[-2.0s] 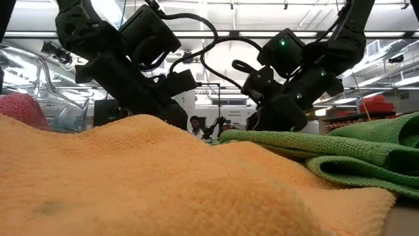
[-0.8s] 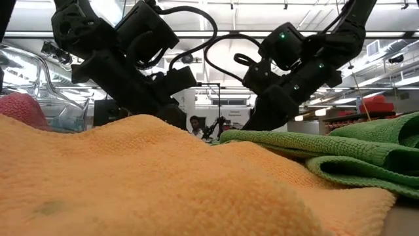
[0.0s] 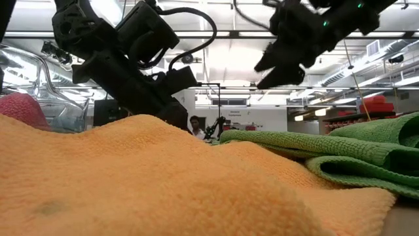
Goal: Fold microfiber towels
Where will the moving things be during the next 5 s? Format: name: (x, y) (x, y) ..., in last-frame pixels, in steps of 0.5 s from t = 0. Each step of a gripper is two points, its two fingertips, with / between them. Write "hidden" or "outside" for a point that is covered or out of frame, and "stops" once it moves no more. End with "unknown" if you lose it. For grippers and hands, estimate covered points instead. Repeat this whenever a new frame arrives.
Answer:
robot's left gripper: (198, 150)/(202, 154) (196, 152)/(199, 156) (196, 150)/(198, 155) (196, 139)/(198, 143) (194, 110)/(195, 111) (187, 113)/(185, 116) (176, 140)/(162, 155) (178, 143)/(161, 159) (174, 140)/(159, 156) (172, 138)/(157, 148) (186, 119)/(175, 126)
robot's right gripper: (256, 72)/(258, 88) (263, 115)/(265, 113) (255, 116)/(257, 115) (253, 114)/(255, 113) (253, 108)/(252, 110) (234, 129)/(233, 129) (231, 142)/(235, 141) (238, 149)/(240, 149) (237, 149)/(241, 149) (238, 150)/(241, 150) (241, 154)/(243, 152)

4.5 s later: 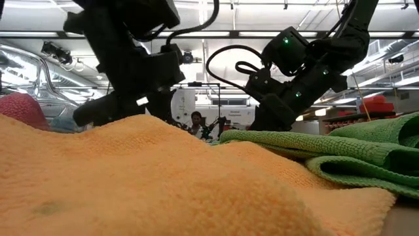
robot's left gripper: (172, 138)/(157, 148) (186, 119)/(175, 126) (185, 126)/(182, 127) (191, 134)/(194, 126) (185, 160)/(188, 155) (184, 151)/(184, 150) (182, 137)/(182, 136) (184, 130)/(184, 130) (186, 120)/(186, 121) (188, 119)/(187, 119) (193, 114)/(193, 115)
robot's right gripper: (238, 150)/(241, 150) (241, 154)/(243, 152) (236, 119)/(235, 118) (252, 105)/(248, 106) (249, 101)/(244, 102) (252, 104)/(243, 108) (236, 112)/(230, 110) (237, 123)/(233, 125) (236, 119)/(233, 128) (234, 121)/(232, 129) (227, 126)/(227, 133)

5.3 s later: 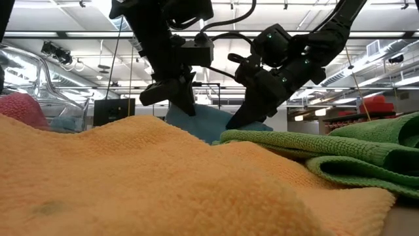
blue microfiber towel: (217, 126) (217, 127) (218, 128) (227, 126) (231, 123) (233, 120) (233, 117) stops
robot's left gripper: (194, 112)/(194, 113) (195, 107)/(194, 111) (214, 100)/(218, 101) (217, 104)/(219, 108) (202, 97)/(201, 98) (222, 93)/(224, 90) (232, 106)/(236, 105) (230, 113)/(232, 110) (229, 115)/(230, 110) (232, 110)/(233, 108) (229, 111)/(229, 111)
robot's right gripper: (227, 128)/(227, 132) (230, 134)/(230, 134) (229, 130)/(229, 130) (239, 127)/(239, 127) (253, 124)/(253, 124) (248, 121)/(248, 121) (244, 117)/(243, 117) (245, 115)/(244, 115) (243, 115)/(243, 115) (246, 118)/(246, 118) (247, 118)/(246, 118)

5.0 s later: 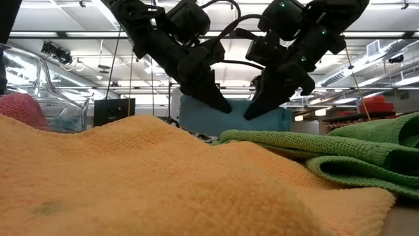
blue microfiber towel: (235, 117) (234, 117) (244, 121) (238, 106) (239, 102) (239, 102) (239, 102) (239, 103) (208, 106) (170, 110) (134, 85)
robot's left gripper: (229, 111)/(229, 111) (226, 113)/(226, 113) (217, 92)/(218, 86) (217, 98)/(217, 83) (219, 95)/(223, 88) (226, 99)/(232, 93) (227, 103)/(233, 99) (226, 102)/(228, 101) (211, 114)/(212, 114) (162, 107)/(161, 107) (128, 77)/(127, 78)
robot's right gripper: (247, 118)/(246, 118) (247, 117)/(246, 117) (256, 113)/(255, 112) (250, 101)/(249, 101) (249, 97)/(249, 98) (250, 97)/(250, 98) (250, 97)/(249, 98) (250, 97)/(250, 98) (255, 97)/(251, 98) (271, 108)/(266, 108) (262, 107)/(258, 107)

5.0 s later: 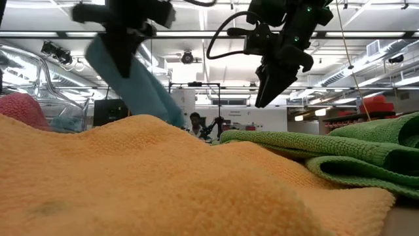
blue microfiber towel: (134, 85) (101, 77) (73, 87) (59, 53) (61, 64) (49, 79) (42, 84) (38, 96) (36, 102) stops
robot's left gripper: (128, 77)/(127, 78) (97, 66)/(96, 66) (70, 70)/(69, 71) (50, 33)/(49, 33) (54, 51)/(54, 50) (26, 71)/(27, 70) (9, 79)/(10, 78) outside outside (11, 93)/(22, 88) (15, 72)/(13, 59)
robot's right gripper: (262, 107)/(258, 107) (258, 104)/(255, 105) (258, 100)/(255, 102) (255, 97)/(253, 100) (253, 96)/(250, 98) (255, 91)/(250, 93) (255, 91)/(249, 93) (256, 89)/(250, 92) (253, 86)/(248, 89) stops

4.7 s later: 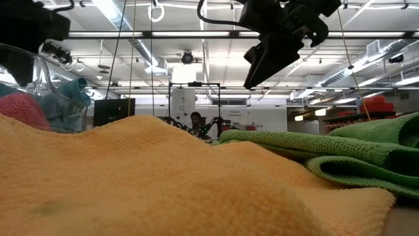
blue microfiber towel: (36, 100) (36, 100) (36, 102) (38, 106) (39, 110) (38, 109) (38, 108) (34, 107) (28, 105) stops
clear plastic bin: (34, 102) (34, 102) (33, 102) (32, 103) (31, 103) (31, 103) (31, 103) (26, 107) (18, 113) stops
robot's left gripper: (24, 87)/(31, 83) outside outside (1, 83)/outside (52, 120)/(50, 122) (49, 90)/(47, 89) outside outside outside outside outside
robot's right gripper: (252, 85)/(247, 87) (252, 84)/(246, 87) (250, 83)/(245, 86) (250, 83)/(245, 86) (252, 82)/(246, 84) (252, 82)/(246, 85) (255, 93)/(249, 95) (253, 92)/(247, 94) stops

